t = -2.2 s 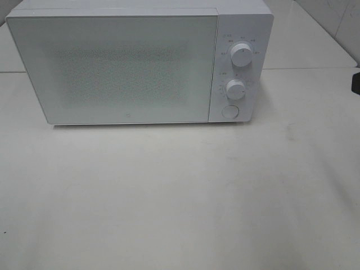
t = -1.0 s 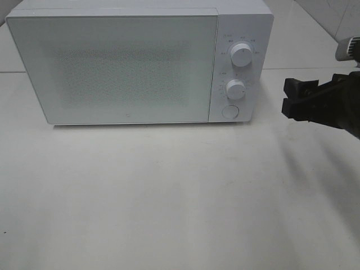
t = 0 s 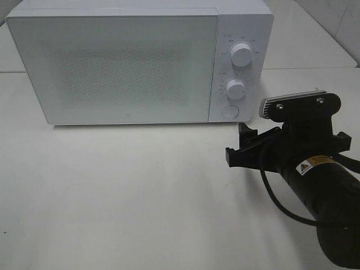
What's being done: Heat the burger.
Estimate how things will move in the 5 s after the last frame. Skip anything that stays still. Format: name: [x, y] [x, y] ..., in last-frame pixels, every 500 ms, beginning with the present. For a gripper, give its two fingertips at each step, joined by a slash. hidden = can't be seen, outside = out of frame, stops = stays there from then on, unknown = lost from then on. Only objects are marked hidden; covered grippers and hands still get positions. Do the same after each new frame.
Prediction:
right gripper: [240, 125]/[245, 125] [241, 122]/[246, 122] [249, 119]/[253, 122] [254, 132]/[255, 136] [247, 136]/[248, 140] [236, 125]/[236, 128] [231, 121]/[232, 124] [227, 116]/[227, 120] [227, 113]/[228, 117] [229, 112]/[229, 115] [227, 110]/[228, 113]

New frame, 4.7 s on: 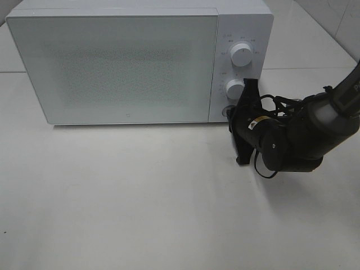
white microwave door: [119, 69] [119, 69] [101, 97] [72, 124] [66, 128] [60, 131] stops
right gripper: [229, 111]/[229, 115] [226, 109]/[227, 113] [226, 109]/[227, 112] [227, 109]/[227, 112] [231, 110]/[231, 113] [234, 111]/[235, 115] [233, 123]/[232, 129] [230, 138]/[222, 149] [243, 152]/[230, 168] [251, 143]/[239, 171] [246, 115]/[241, 166]

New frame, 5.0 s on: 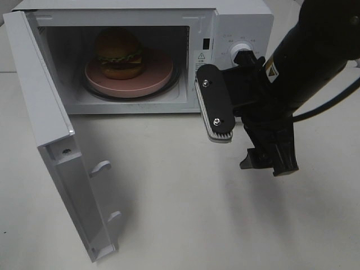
pink plate: [129, 73] [129, 73] [129, 73] [129, 73] [129, 73] [129, 73] [129, 73] [131, 73] [142, 72] [138, 79] [137, 84]
burger: [119, 54] [119, 54] [119, 54] [119, 54] [119, 54] [119, 54] [119, 54] [122, 53] [138, 51] [131, 54] [129, 60]
right gripper: [246, 115]/[241, 166] [227, 94]/[223, 142] [205, 76]/[202, 121] [183, 73]/[181, 114] [163, 71]/[160, 110] [149, 70]/[146, 107] [143, 68]/[141, 103] [145, 71]/[143, 101] [147, 84]/[147, 94] [147, 91]/[148, 100] [153, 98]/[154, 106]

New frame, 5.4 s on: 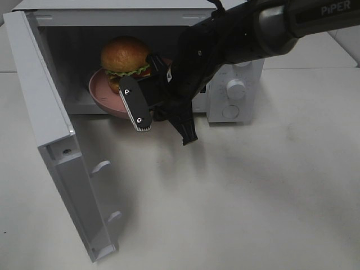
pink plate: [137, 87] [140, 91] [166, 98] [189, 107] [224, 118] [267, 131] [311, 144] [350, 124] hidden hidden hidden
burger: [128, 65] [130, 65] [154, 70] [176, 76] [211, 84] [255, 95] [299, 105] [348, 99] hidden hidden hidden
right gripper: [158, 103]/[160, 111] [170, 106]/[173, 114] [201, 114]/[204, 122] [230, 125]/[233, 133] outside outside outside outside outside outside outside

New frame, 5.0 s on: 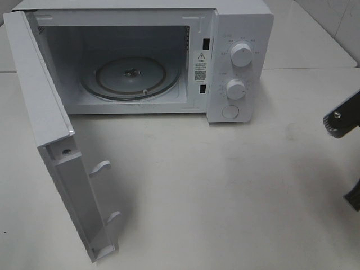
right gripper: outside outside [358, 164]/[358, 174] [355, 175]/[352, 185] [356, 173]/[344, 191] [359, 162]/[337, 182] [358, 160]/[319, 173] [359, 164]/[339, 170] [359, 166]/[355, 165] outside outside

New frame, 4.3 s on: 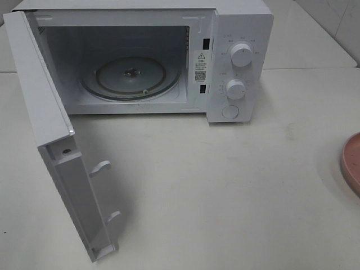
white microwave door: [59, 132] [59, 132] [59, 132] [59, 132] [59, 132] [59, 132] [59, 132] [59, 132] [59, 132] [64, 130] [68, 127]

